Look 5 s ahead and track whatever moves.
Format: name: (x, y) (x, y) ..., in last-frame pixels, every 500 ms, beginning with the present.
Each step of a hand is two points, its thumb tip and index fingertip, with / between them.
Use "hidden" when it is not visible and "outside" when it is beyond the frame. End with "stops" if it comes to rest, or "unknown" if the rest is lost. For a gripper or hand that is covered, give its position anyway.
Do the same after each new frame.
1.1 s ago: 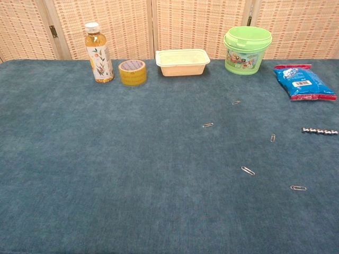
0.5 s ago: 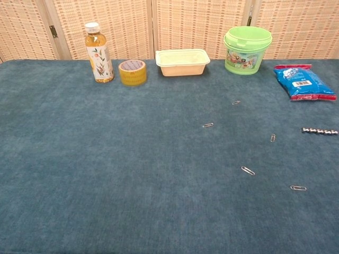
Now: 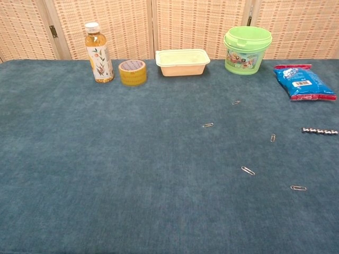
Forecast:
right robot hand: outside outside outside (338, 132)/(335, 124) (338, 134)/(335, 127) (338, 135)/(334, 128) (337, 133)/(327, 124) (336, 135)/(327, 126) (333, 134)/(327, 129) (332, 135)/(328, 130) (332, 135)/(329, 130)

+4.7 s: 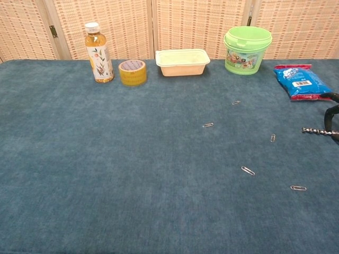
silver magnetic bead stick: (320, 132) (321, 131) (321, 130) (320, 123) (318, 111) (310, 108) (289, 119) (288, 126) (303, 113) (332, 119) (338, 128)
metal paper clip: (273, 138) (273, 138) (273, 138) (273, 138) (273, 138) (273, 138) (273, 138) (273, 138) (286, 124) (326, 127) (334, 134)
right robot hand: (332, 135)/(329, 131) (332, 134)/(329, 130) (332, 133)/(329, 128) (331, 124)/(328, 119) (328, 110)/(324, 104) (319, 107)/(315, 102) (299, 117)/(294, 112) (296, 126)/(291, 120) (313, 112)/(309, 106) outside outside

